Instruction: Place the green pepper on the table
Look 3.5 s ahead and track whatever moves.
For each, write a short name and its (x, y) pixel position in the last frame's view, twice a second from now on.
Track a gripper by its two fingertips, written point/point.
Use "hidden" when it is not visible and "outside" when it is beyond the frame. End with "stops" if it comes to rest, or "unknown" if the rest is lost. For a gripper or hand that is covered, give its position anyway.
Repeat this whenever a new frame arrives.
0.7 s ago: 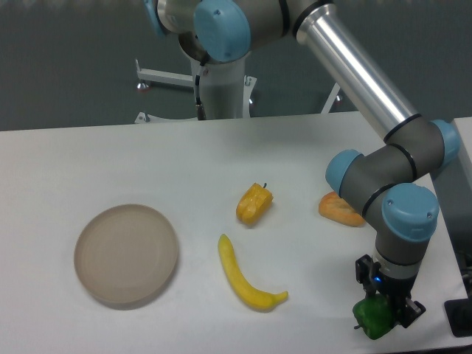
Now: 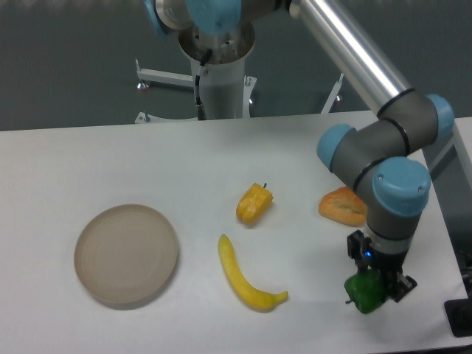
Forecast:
green pepper: (366, 291) (345, 267) (324, 242) (304, 238) (290, 248) stops
gripper: (381, 295)/(368, 282) (354, 249)/(343, 237) (340, 226)/(330, 214) (314, 241)/(302, 230) (300, 248)/(288, 238) (299, 253)/(286, 241) (318, 257)/(287, 231) (372, 284)/(334, 258)

